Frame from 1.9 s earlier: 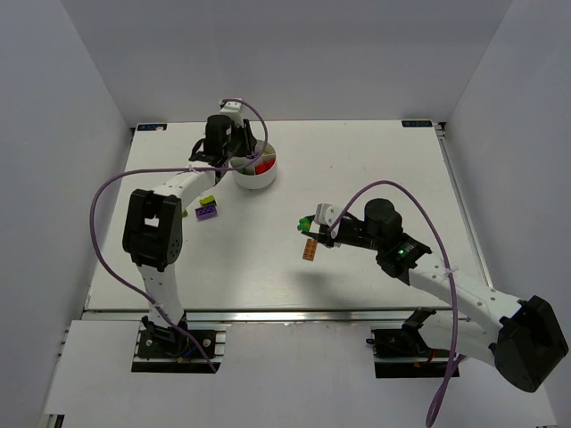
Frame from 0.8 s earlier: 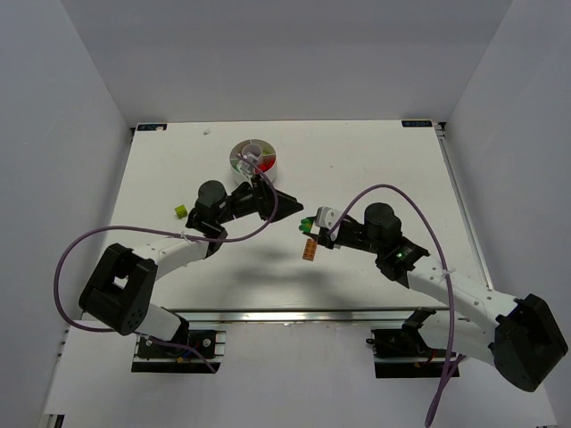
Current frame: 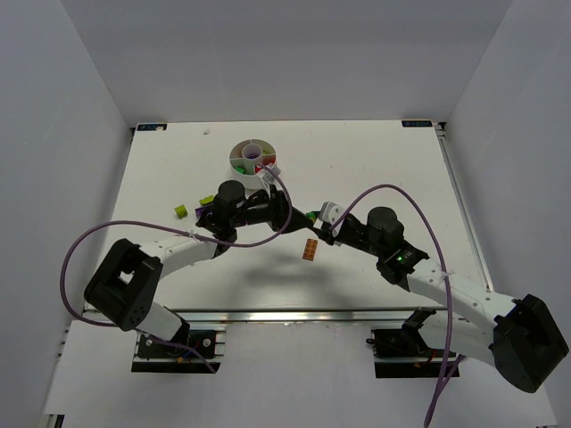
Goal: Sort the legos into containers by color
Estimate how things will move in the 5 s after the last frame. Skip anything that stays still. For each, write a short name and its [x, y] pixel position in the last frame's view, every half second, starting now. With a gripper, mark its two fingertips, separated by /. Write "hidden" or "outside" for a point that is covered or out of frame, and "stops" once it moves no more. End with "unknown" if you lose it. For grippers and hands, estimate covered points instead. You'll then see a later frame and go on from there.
green lego brick: [311, 218] [311, 218] [310, 219] [300, 212] [267, 189] [247, 169] [240, 158] [241, 160] [243, 163] [244, 169] [244, 170]
robot's left gripper: [306, 216]/[313, 222] [307, 218]/[313, 223] [308, 219]/[312, 222] [298, 212]/[303, 215] [263, 190]/[270, 191] [241, 172]/[249, 171] [236, 156]/[245, 155] [238, 154]/[246, 154] [238, 157]/[246, 157] [236, 158]/[248, 158] [238, 156]/[238, 156]
robot's right gripper: [306, 224]/[311, 212] [305, 226]/[310, 215] [304, 232]/[312, 211] [304, 240]/[314, 211] [306, 231]/[309, 220] [306, 227]/[306, 227] [306, 226]/[306, 226] [306, 226]/[306, 226] [306, 226]/[306, 226] [306, 226]/[306, 226] [301, 243]/[309, 213]

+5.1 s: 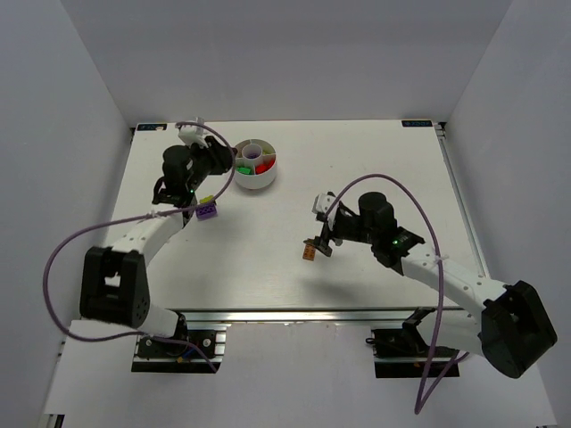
orange lego plate: [310, 250] [310, 250] [310, 250] [308, 250] [307, 250] [303, 251] [304, 251] [306, 246] [308, 227] stops
robot's left gripper: [228, 150]/[236, 150] [227, 175]/[229, 175] [214, 173]/[235, 172] [207, 171]/[231, 168] [206, 170]/[230, 168] [206, 170]/[230, 167] [210, 170]/[233, 167] [239, 179]/[257, 181] [273, 206]/[286, 211] [287, 216]/[297, 223] [293, 226]/[302, 233]
robot's right gripper: [304, 240]/[312, 212] [302, 219]/[319, 203] [301, 248]/[321, 236] [301, 256]/[322, 246] [291, 253]/[311, 243] [290, 254]/[307, 241] [298, 251]/[307, 242] [301, 251]/[306, 244] [305, 229]/[310, 219] [304, 234]/[308, 224] [300, 237]/[303, 226]

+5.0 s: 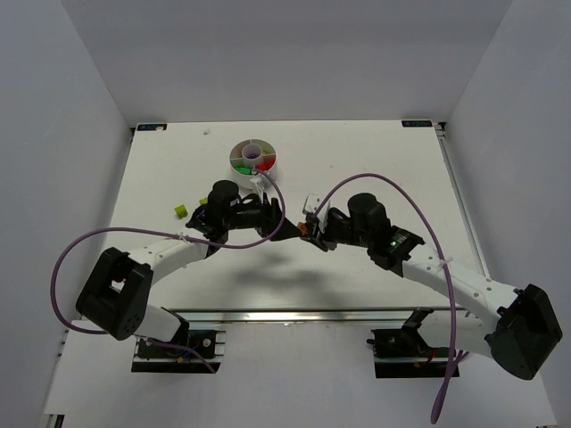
orange lego plate: [306, 229] [302, 232] [300, 232] [296, 231] [282, 217] hidden [227, 146] [230, 147] stops
robot's left gripper: [293, 226]/[302, 233] [300, 231]/[303, 234] [302, 231]/[304, 233] [301, 236]/[302, 237] [263, 199]/[266, 200] [224, 136]/[228, 137] [224, 143]/[228, 143] [229, 142]/[233, 143] stops
robot's right gripper: [300, 236]/[304, 225] [298, 241]/[301, 230] [299, 238]/[303, 228] [297, 243]/[308, 215] [301, 237]/[313, 208] [300, 241]/[311, 210] stops

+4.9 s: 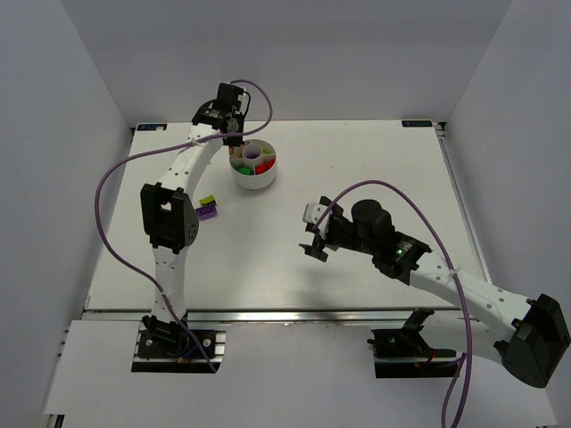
robot's left gripper: [230, 143]/[234, 143] [234, 141]/[238, 142] [237, 145]/[241, 146] [234, 144]/[243, 145] [229, 145]/[241, 147] [177, 173]/[201, 165] [187, 185]/[203, 179] [202, 196]/[217, 197] [201, 191]/[216, 196] [202, 197]/[215, 203] [204, 198]/[214, 201]

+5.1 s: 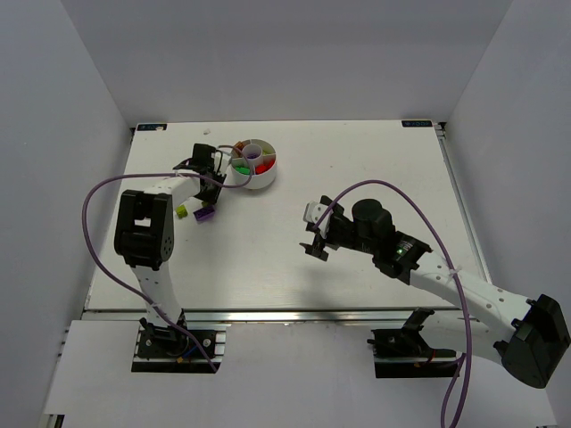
lime lego brick: [206, 202] [208, 193] [257, 180] [274, 181] [273, 186] [278, 192] [283, 197] stops
robot's left gripper: [205, 198]/[212, 201] [206, 186]/[213, 188] [253, 176]/[260, 179] [270, 180]/[275, 184] [269, 181]/[274, 185] [277, 188]/[281, 192] [282, 193]/[285, 199] [284, 196]/[287, 202] [284, 196]/[287, 202] [280, 189]/[288, 205] [274, 185]/[287, 205]
robot's right gripper: [299, 242]/[309, 212] [299, 242]/[310, 212] [295, 246]/[299, 229] [279, 230]/[283, 201] [277, 233]/[280, 209] [302, 192]/[310, 175] [290, 208]/[293, 188] [285, 202]/[286, 186] [285, 201]/[285, 195] stops

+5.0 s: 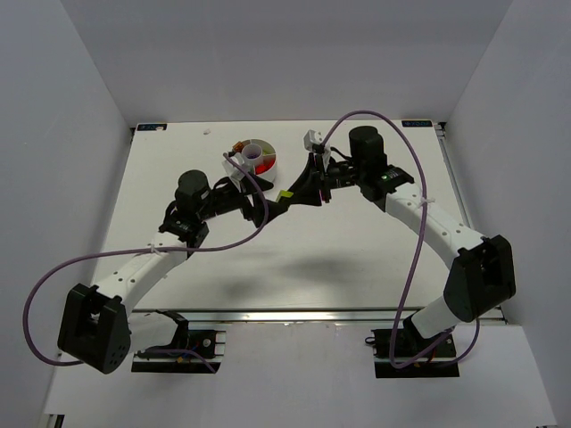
lime lego brick: [284, 198] [285, 184] [269, 131] [269, 135] [268, 136] [269, 134] [273, 131] [274, 129] [273, 130] [270, 132] [267, 136]
robot's left gripper: [274, 185]/[287, 206] [268, 184]/[284, 206] [216, 166]/[245, 174] [202, 164]/[231, 168] stops
robot's right gripper: [287, 200]/[287, 193] [288, 188]/[289, 181] [268, 132]/[272, 127] [269, 142]/[274, 138] [269, 139]/[274, 135] [269, 139]/[274, 135] [273, 135]/[278, 131] [275, 133]/[280, 129] [275, 133]/[280, 129] [272, 135]/[277, 131] [267, 141]/[272, 137]

